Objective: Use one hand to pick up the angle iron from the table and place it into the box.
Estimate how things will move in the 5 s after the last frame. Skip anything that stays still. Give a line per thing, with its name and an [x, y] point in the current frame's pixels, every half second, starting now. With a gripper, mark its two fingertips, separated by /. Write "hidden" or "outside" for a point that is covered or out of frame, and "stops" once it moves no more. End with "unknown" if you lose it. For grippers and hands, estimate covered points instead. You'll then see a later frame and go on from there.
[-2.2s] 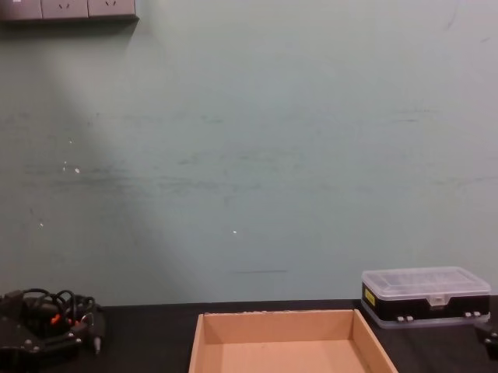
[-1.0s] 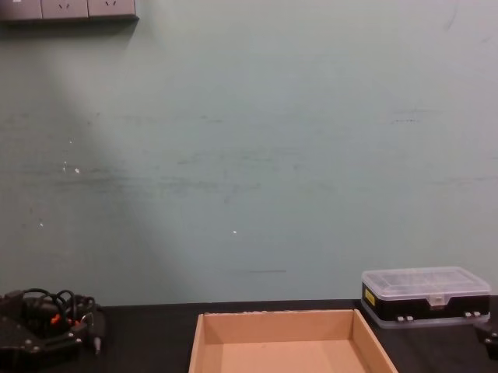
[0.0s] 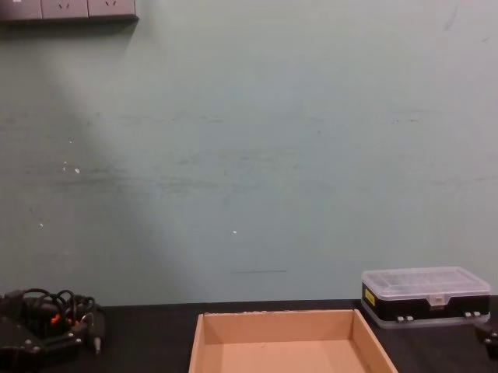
right black gripper: [479, 330]/[496, 299] [480, 319]/[496, 287] [487, 249]/[496, 211] [489, 243]/[491, 199] [484, 312]/[475, 259] [475, 371]/[467, 350] outside outside outside outside outside

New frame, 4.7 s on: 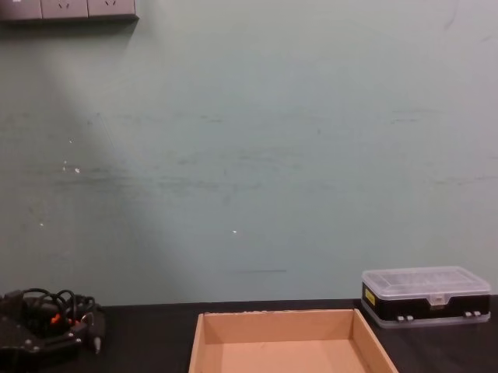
silver angle bracket: hidden hidden hidden hidden hidden [349, 273] [328, 288] [324, 319] [319, 344] [317, 354] [317, 354]
right black gripper: outside outside outside outside [398, 350]/[409, 342] [353, 291]/[361, 266] [320, 294]/[331, 269] [314, 326]/[327, 301] [311, 332]/[325, 302] [307, 337]/[327, 297] [309, 307]/[336, 262]

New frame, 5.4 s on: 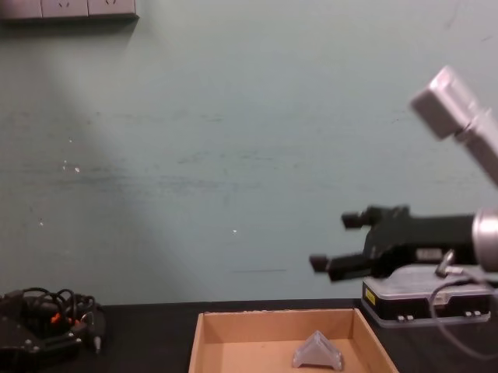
right black gripper: [314, 263]/[345, 221] [334, 291]/[368, 240] [354, 319]/[391, 260] [369, 368]/[405, 342] outside outside outside outside outside outside outside

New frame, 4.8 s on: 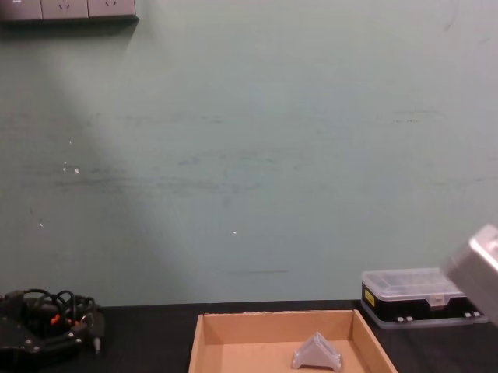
silver angle bracket: hidden [337, 338] [343, 289] [340, 313] [339, 349] [336, 359] [328, 368] [330, 368] [333, 368] hidden hidden
right black gripper: outside [311, 346]/[348, 319] [319, 293]/[353, 271] [318, 319]/[350, 297] [318, 357]/[350, 335] [316, 365]/[353, 338] [310, 371]/[354, 329] [312, 320]/[357, 281] [307, 251]/[355, 217] [283, 295]/[332, 252] [256, 368]/[303, 313]

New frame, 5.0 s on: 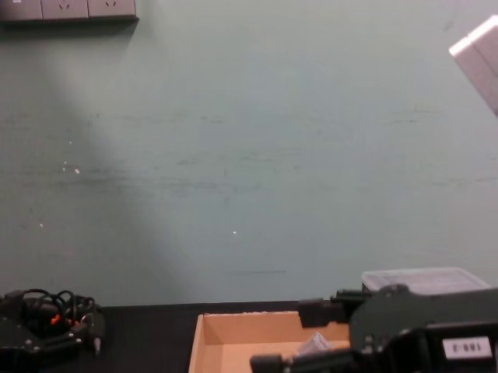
right black gripper: [256, 368]/[303, 313] [249, 371]/[300, 371] outside outside outside outside outside outside outside outside [266, 301]/[272, 289]

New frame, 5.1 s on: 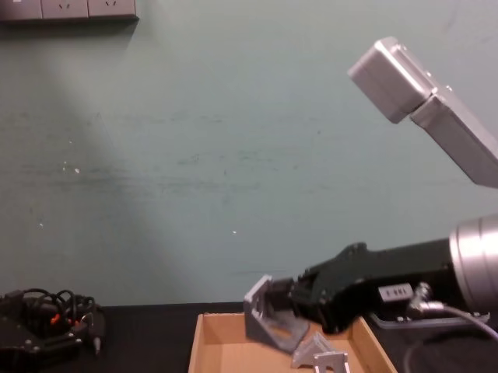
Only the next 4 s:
silver angle bracket: [272, 317] [276, 316] [267, 344] [265, 352] [278, 355] [285, 357] stops
right black gripper: [266, 301]/[272, 289] [271, 302]/[277, 293] [261, 330]/[268, 322] [259, 339]/[266, 329] [253, 343]/[274, 316] [278, 320]/[313, 284] [350, 257]/[397, 223] [425, 260]/[471, 228] [459, 283]/[496, 251]

